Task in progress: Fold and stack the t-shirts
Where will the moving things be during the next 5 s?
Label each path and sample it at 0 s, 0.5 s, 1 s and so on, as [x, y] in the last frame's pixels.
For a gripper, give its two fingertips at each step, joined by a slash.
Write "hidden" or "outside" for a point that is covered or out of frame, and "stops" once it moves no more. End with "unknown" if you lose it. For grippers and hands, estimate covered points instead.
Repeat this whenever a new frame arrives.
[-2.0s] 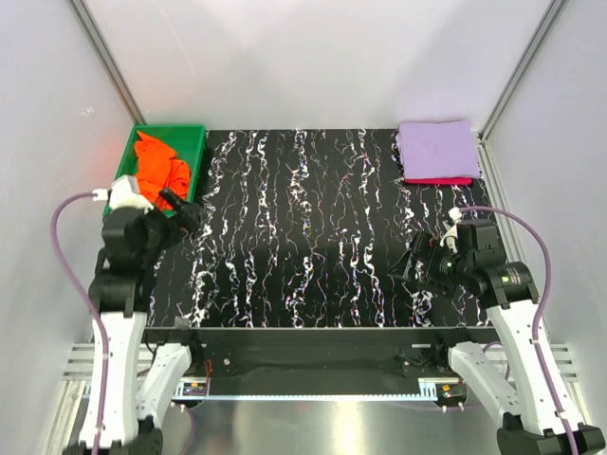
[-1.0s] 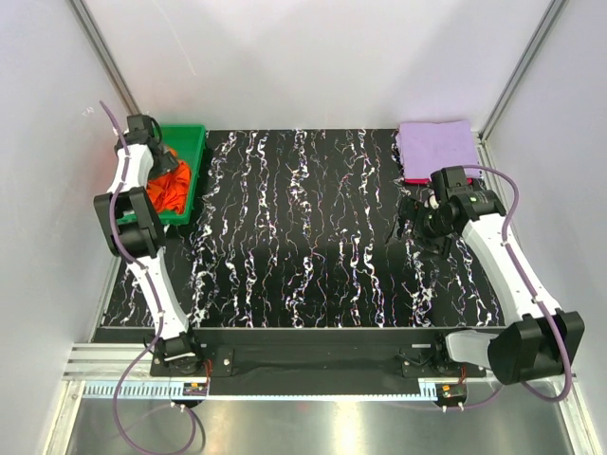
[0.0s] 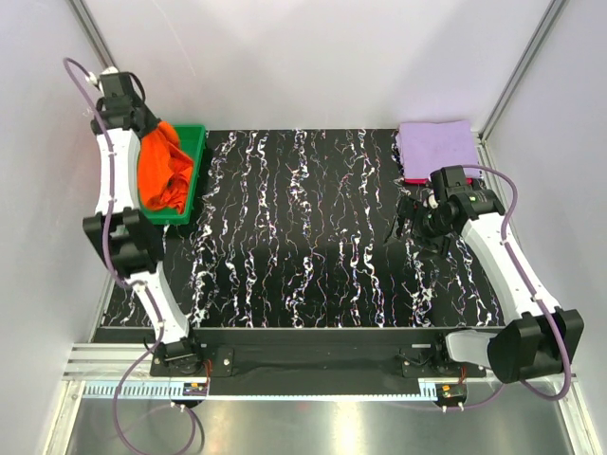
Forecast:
orange t-shirt: [161, 171] [191, 154] [248, 210] [310, 298] [310, 298] [310, 298] [306, 281] [277, 241] [264, 225] [326, 237] [365, 253]
robot's left gripper: [149, 127]/[149, 127] [172, 99]/[172, 99] [197, 123]/[207, 118] [206, 239]/[232, 226] [220, 265]/[231, 262] [200, 282]/[214, 279] [190, 276]/[206, 273] [174, 260]/[193, 255] [157, 259]/[179, 252] [168, 257]/[192, 252] [175, 258]/[200, 255]
robot's right gripper: [386, 244]/[416, 256] [383, 241]/[411, 254] [378, 241]/[406, 253] [337, 270]/[364, 272] [302, 295]/[322, 292] [272, 267]/[293, 264] [257, 202]/[257, 202] [251, 141]/[251, 141] [243, 135]/[243, 135] [407, 175]/[427, 183] [304, 208]/[329, 207]

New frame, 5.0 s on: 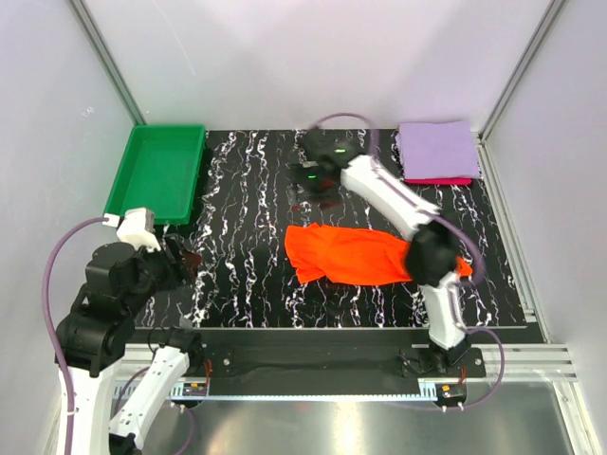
orange t-shirt: [368, 254] [368, 254] [368, 254] [369, 254] [367, 230] [383, 225] [435, 255] [440, 263] [438, 266] [409, 252] [301, 166]
robot's left gripper: [175, 258]/[200, 255] [174, 260]/[200, 257] [173, 265]/[200, 262] [172, 270]/[198, 268] [196, 274]/[226, 269] [246, 257]/[271, 249] [292, 237]/[315, 250] [358, 281]/[373, 315] [403, 287]/[416, 315] [353, 239]/[353, 239] [231, 118]/[231, 118]
robot's right gripper: [295, 210]/[320, 209] [287, 244]/[308, 238] [286, 232]/[302, 226] [296, 231]/[296, 231] [319, 160]/[319, 160] [426, 148]/[426, 148] [496, 164]/[496, 164] [476, 165]/[476, 165] [470, 171]/[470, 171] [451, 178]/[451, 178] [386, 87]/[386, 87]

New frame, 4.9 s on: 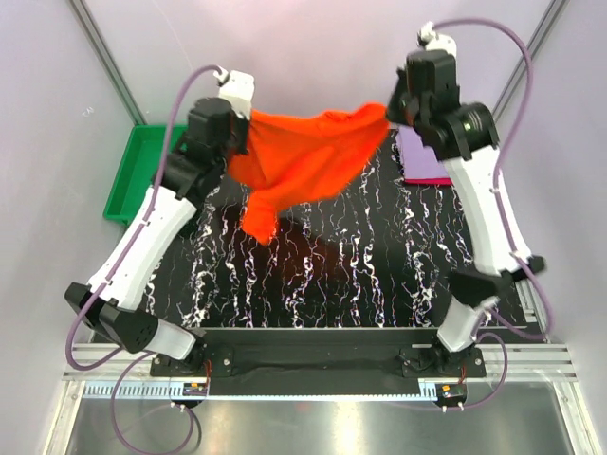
orange t-shirt: [302, 161] [299, 196] [313, 245] [316, 252] [316, 252] [316, 252] [315, 252] [311, 246] [313, 238] stops
robot's left gripper: [239, 127]/[239, 127] [223, 179]/[224, 180] [236, 260]/[267, 268] [220, 236]/[252, 235] [218, 236]/[238, 231] [230, 234]/[250, 228] [239, 232]/[247, 229] [231, 211]/[232, 211] [195, 180]/[226, 174] [195, 231]/[223, 224] [208, 249]/[235, 242]
robot's right gripper: [392, 105]/[392, 105] [405, 170]/[405, 170] [399, 269]/[420, 281] [374, 220]/[385, 224] [375, 213]/[392, 218] [368, 212]/[387, 218] [369, 218]/[383, 222] [383, 204]/[383, 204] [389, 150]/[410, 154] [376, 243]/[386, 245] [372, 271]/[383, 274]

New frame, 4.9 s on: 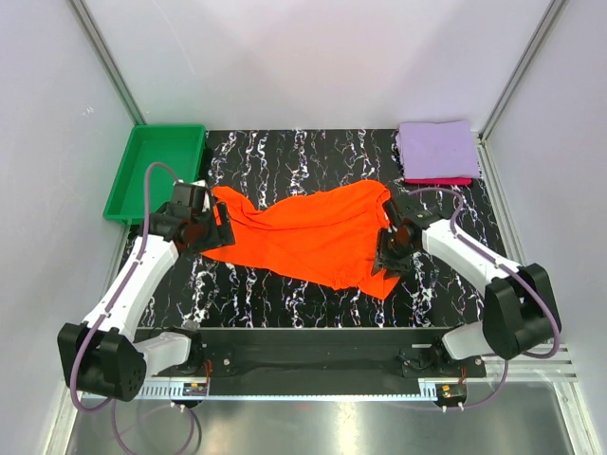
robot's left gripper: [207, 248]/[234, 241] [209, 249]/[236, 242] [209, 249]/[236, 241] [210, 250]/[236, 243] [210, 251]/[236, 244] [207, 252]/[234, 245] [206, 250]/[234, 242] [207, 250]/[235, 241] [203, 250]/[230, 239] [215, 234]/[227, 229] [222, 221]/[235, 217]
robot's right gripper: [373, 274]/[384, 277] [375, 272]/[384, 274] [354, 287]/[356, 287] [346, 295]/[366, 295] [353, 317]/[366, 319] [358, 320]/[375, 327] [356, 324]/[367, 332] [358, 325]/[363, 330] [382, 322]/[382, 322] [404, 299]/[404, 299] [406, 299]/[406, 299]

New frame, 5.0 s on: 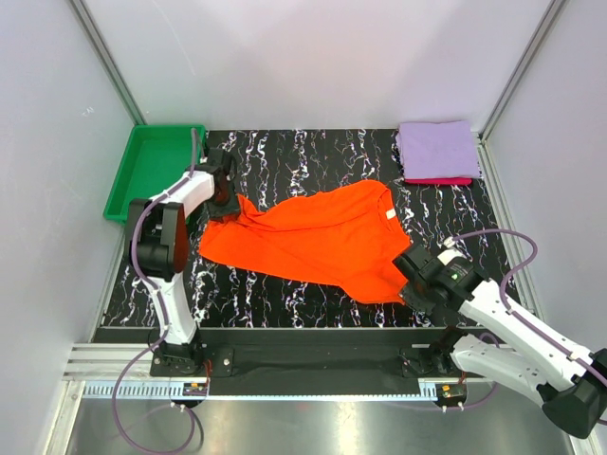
orange t-shirt: [318, 241] [318, 241] [318, 241] [318, 241] [318, 241] [317, 238] [311, 219] [317, 192] [337, 224] [332, 299] [321, 303]
robot's left gripper: [223, 221]/[235, 218] [223, 227]/[233, 225] [226, 225]/[236, 222] [228, 224]/[235, 222] [226, 226]/[234, 224] [230, 225]/[230, 225] [205, 183]/[205, 183] [160, 136]/[160, 136] [89, 163]/[89, 163] [125, 158]/[125, 158] [217, 219]/[217, 219]
robot's right gripper: [407, 300]/[407, 300] [408, 300]/[408, 300] [408, 300]/[408, 300] [408, 300]/[408, 300] [407, 300]/[407, 300] [407, 299]/[407, 299] [417, 225]/[417, 225] [457, 114]/[457, 114] [590, 172]/[590, 172] [495, 146]/[495, 146] [400, 185]/[400, 185]

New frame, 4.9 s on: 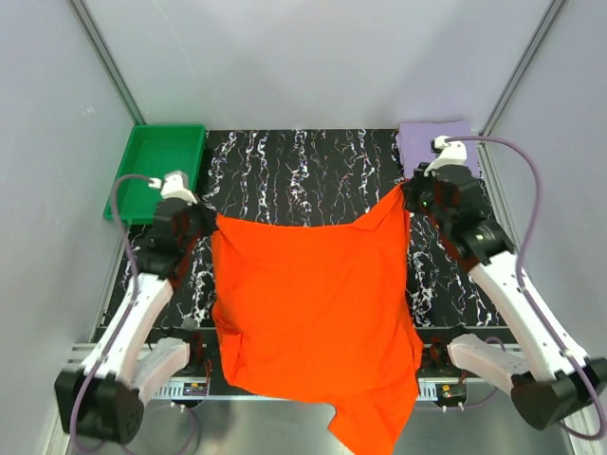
orange t-shirt: [321, 309] [321, 281] [323, 260] [325, 238] [321, 222] [303, 216] [319, 164] [326, 232] [323, 273] [317, 257] [311, 237]
robot's left gripper: [213, 211]/[213, 211] [228, 184]/[228, 184] [209, 133]/[209, 133] [135, 124]/[135, 124] [78, 155]/[78, 155] [144, 139]/[144, 139] [88, 127]/[88, 127] [49, 138]/[49, 138] [198, 169]/[198, 169] [226, 169]/[226, 169] [218, 151]/[218, 151]
robot's right gripper: [404, 185]/[404, 185] [405, 161]/[405, 161] [424, 111]/[424, 111] [553, 117]/[553, 117] [568, 140]/[568, 140] [479, 112]/[479, 112] [552, 105]/[552, 105] outside [428, 155]/[428, 155] [407, 158]/[407, 158] [392, 139]/[392, 139]

